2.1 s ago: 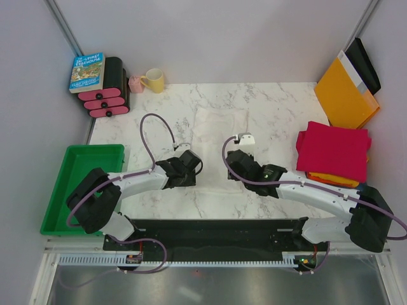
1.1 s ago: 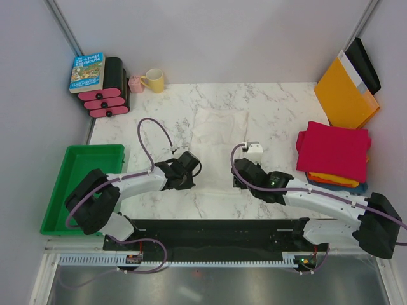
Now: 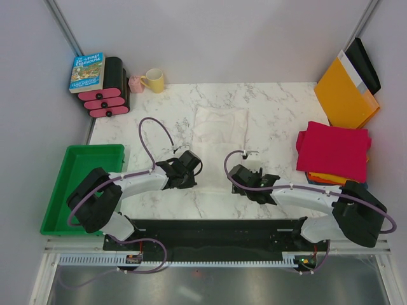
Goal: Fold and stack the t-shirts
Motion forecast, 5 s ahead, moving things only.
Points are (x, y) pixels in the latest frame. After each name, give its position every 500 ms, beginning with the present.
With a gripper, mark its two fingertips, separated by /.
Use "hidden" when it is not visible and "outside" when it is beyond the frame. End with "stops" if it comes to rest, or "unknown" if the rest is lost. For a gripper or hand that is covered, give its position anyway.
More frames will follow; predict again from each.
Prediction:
white t-shirt: (219, 150) (219, 150) (221, 155) (219, 163) (218, 159) (219, 154) (219, 148) (218, 143) (219, 139) stops
robot's left gripper: (192, 184)/(192, 184) (191, 184)/(191, 184) (191, 186)/(191, 186) (193, 197)/(193, 197) (195, 183)/(195, 183) (192, 153)/(192, 153) (193, 128)/(193, 128) (194, 121)/(194, 121) (190, 120)/(203, 120) (201, 129)/(201, 129) (204, 161)/(204, 161)
robot's right gripper: (236, 185)/(249, 185) (239, 185)/(245, 185) (241, 189)/(241, 189) (247, 198)/(247, 198) (245, 171)/(245, 171) (248, 146)/(248, 146) (243, 126)/(243, 126) (241, 118)/(241, 118) (238, 120)/(247, 121) (227, 127)/(227, 127) (225, 151)/(225, 151)

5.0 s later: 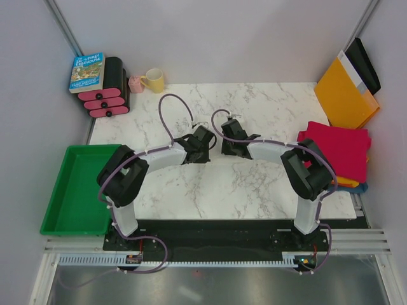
robot's left gripper: (205, 159)/(205, 159) (195, 151)/(206, 151) (188, 159)/(198, 160) (191, 160)/(201, 161) (188, 164)/(198, 165) (186, 171)/(196, 173) (186, 176)/(195, 178) (202, 162)/(212, 163) (202, 150)/(213, 150) (199, 134)/(209, 133) (201, 139)/(210, 139)
robot's right gripper: (225, 150)/(225, 150) (217, 130)/(228, 130) (257, 143)/(269, 143) (280, 142)/(302, 145) (282, 146)/(303, 150) (280, 155)/(301, 156) (279, 144)/(300, 147) (280, 144)/(301, 147) (277, 145)/(298, 146) (258, 108)/(275, 100) (269, 143)/(286, 139)

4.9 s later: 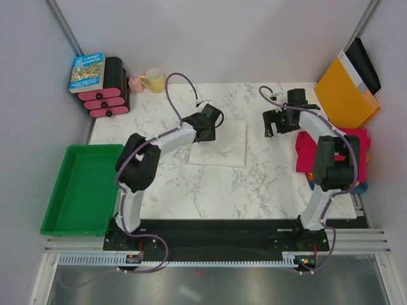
white t-shirt: (220, 142) (220, 142) (220, 143) (221, 144) (222, 146) (222, 146) (222, 147) (224, 149) (225, 152) (244, 147) (288, 122)
robot's left gripper: (201, 137)/(210, 137) (204, 137)/(212, 137) (211, 146)/(211, 146) (212, 147)/(212, 147) (215, 148)/(215, 148) (215, 149)/(215, 149) (215, 150)/(215, 150) (216, 151)/(216, 151) (216, 152)/(216, 152) (196, 156)/(215, 154) (183, 169)/(202, 167)
robot's right gripper: (266, 136)/(283, 131) (269, 113)/(288, 107) (255, 146)/(273, 141) (245, 151)/(261, 147) (238, 145)/(254, 142) (238, 144)/(250, 142) (240, 147)/(251, 144) (243, 149)/(249, 147) (246, 153)/(246, 153) (256, 146)/(256, 146) (271, 112)/(271, 112)

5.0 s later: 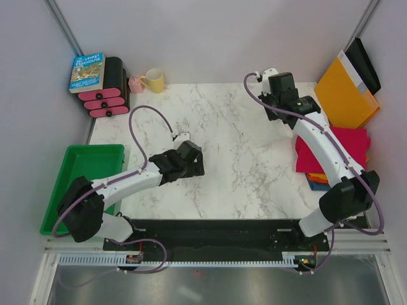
white t-shirt: (289, 121) (286, 121) (316, 136) (318, 145) (324, 149) (331, 147) stops
robot's left gripper: (183, 171)/(201, 169) (185, 181)/(203, 179) (191, 182)/(210, 182) (192, 183)/(210, 183) (194, 183)/(212, 183) (196, 183)/(214, 183) (199, 185)/(217, 185) (203, 185)/(222, 187) (207, 189)/(225, 190) (211, 192)/(229, 194) (210, 199)/(228, 201)
robot's right gripper: (273, 111)/(273, 111) (301, 109)/(301, 109) (328, 126)/(328, 126) (333, 140)/(333, 140) (354, 148)/(354, 148) (358, 149)/(358, 149) (358, 145)/(359, 145) (360, 120)/(360, 120) (331, 157)/(331, 157) (342, 136)/(342, 136) (347, 151)/(347, 151)

